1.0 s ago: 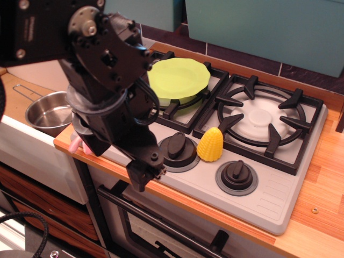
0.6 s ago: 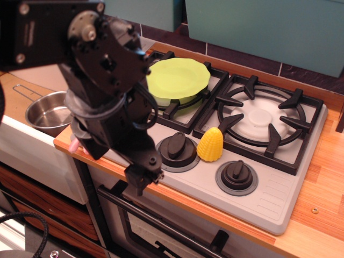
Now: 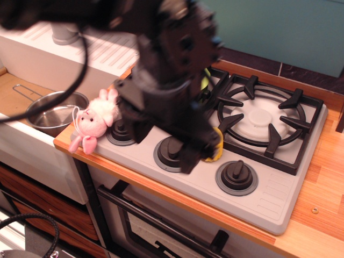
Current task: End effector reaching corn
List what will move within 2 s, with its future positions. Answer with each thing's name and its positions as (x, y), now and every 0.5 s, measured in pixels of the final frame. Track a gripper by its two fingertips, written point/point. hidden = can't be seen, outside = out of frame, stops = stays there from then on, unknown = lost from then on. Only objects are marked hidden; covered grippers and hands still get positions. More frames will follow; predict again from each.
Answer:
black robot gripper: (138, 142)/(186, 173) (172, 136)/(220, 164) (191, 137)/(236, 164) (198, 130)/(241, 155) (201, 120)/(242, 144)

